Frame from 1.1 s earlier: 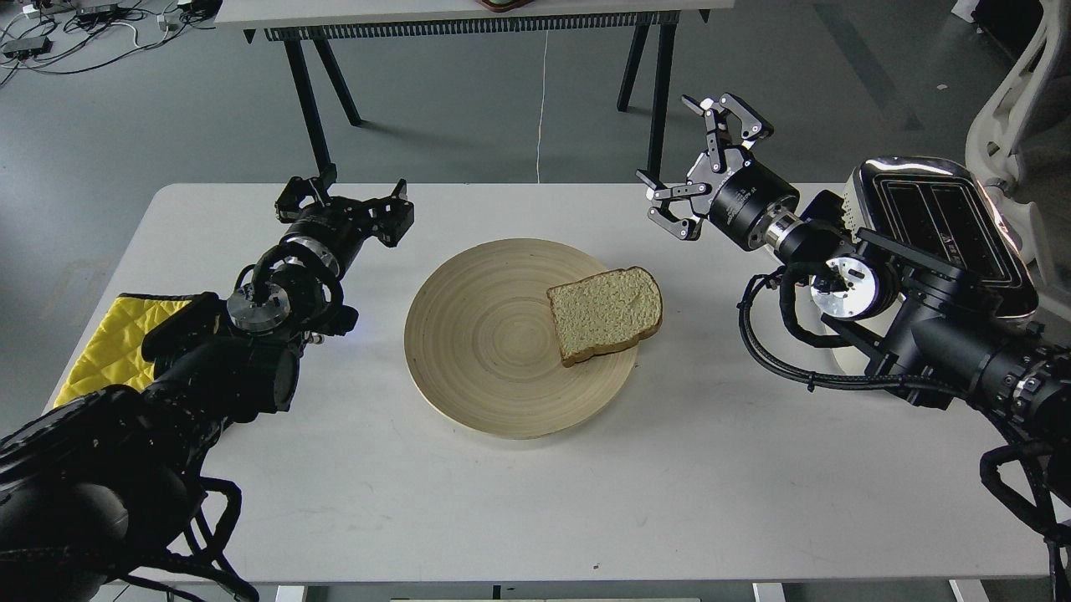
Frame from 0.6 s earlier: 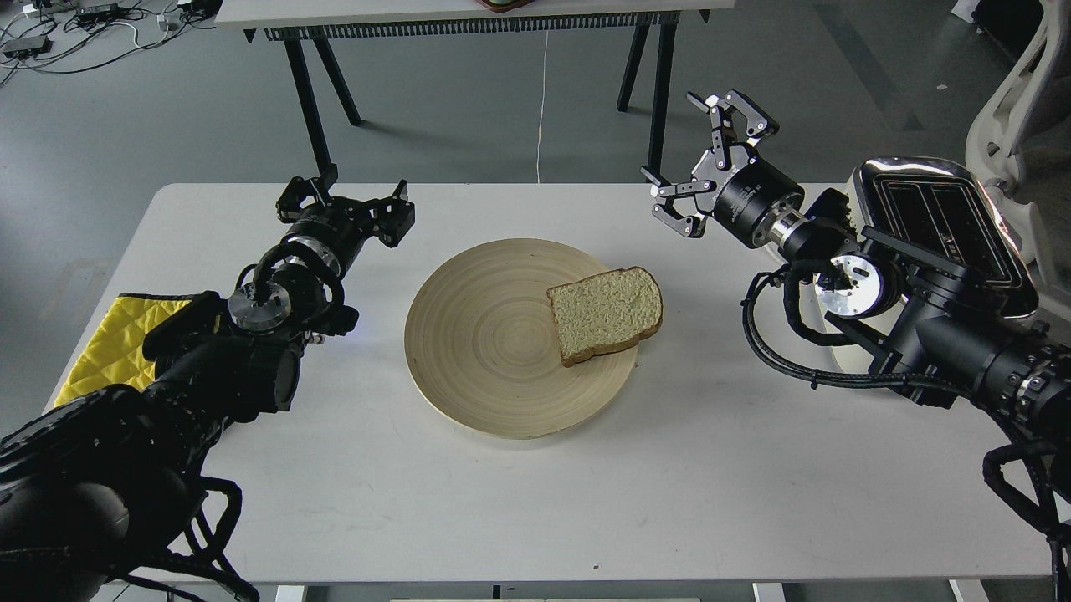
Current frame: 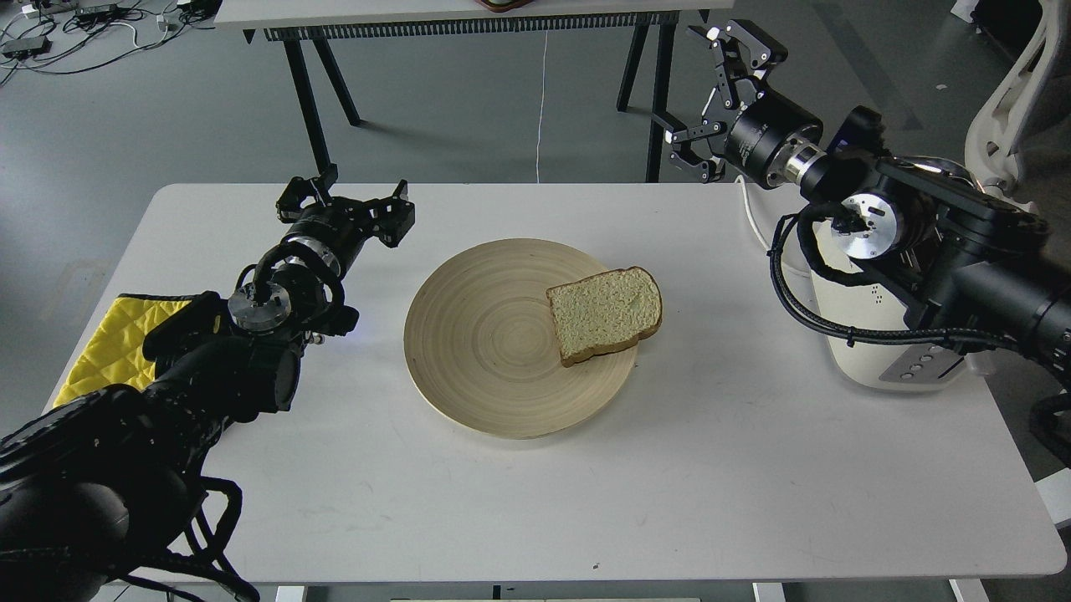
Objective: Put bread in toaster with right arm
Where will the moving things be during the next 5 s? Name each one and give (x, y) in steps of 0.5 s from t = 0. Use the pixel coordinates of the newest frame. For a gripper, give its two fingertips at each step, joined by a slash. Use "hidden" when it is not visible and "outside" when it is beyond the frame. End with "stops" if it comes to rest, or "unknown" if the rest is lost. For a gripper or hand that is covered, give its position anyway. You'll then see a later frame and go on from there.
slice of bread: (604, 314) (604, 314) (604, 314) (604, 314) (604, 314) (604, 314) (604, 311) (601, 282) (598, 254) (718, 117) (909, 30)
robot's right gripper: (694, 34)/(664, 111) (701, 127)/(719, 183) (670, 221)/(695, 262) (663, 255)/(690, 290) (649, 259)/(677, 290) (640, 270)/(665, 297) (640, 282)/(655, 297) (640, 280)/(650, 290) (635, 235)/(640, 242) (745, 23)/(747, 34) outside

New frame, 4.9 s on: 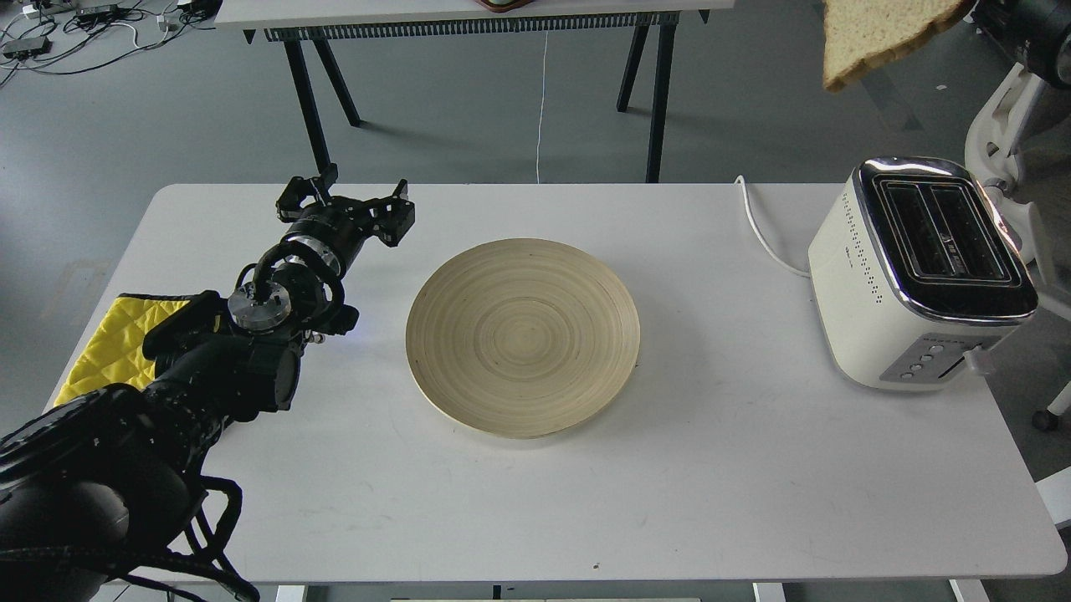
slice of bread: (892, 18) (978, 86) (970, 147) (980, 169) (972, 182) (961, 196) (951, 212) (940, 227) (929, 228) (919, 229) (917, 229)
robot's right gripper: outside (1043, 25)/(1051, 31) (1020, 91)/(1028, 95) (1028, 113)/(1036, 117) (1014, 122)/(1023, 126) (997, 138)/(1005, 142) (986, 161)/(994, 164) (958, 186)/(967, 189) (936, 171)/(1004, 200) (913, 87)/(967, 132) (796, 3)/(783, 91)

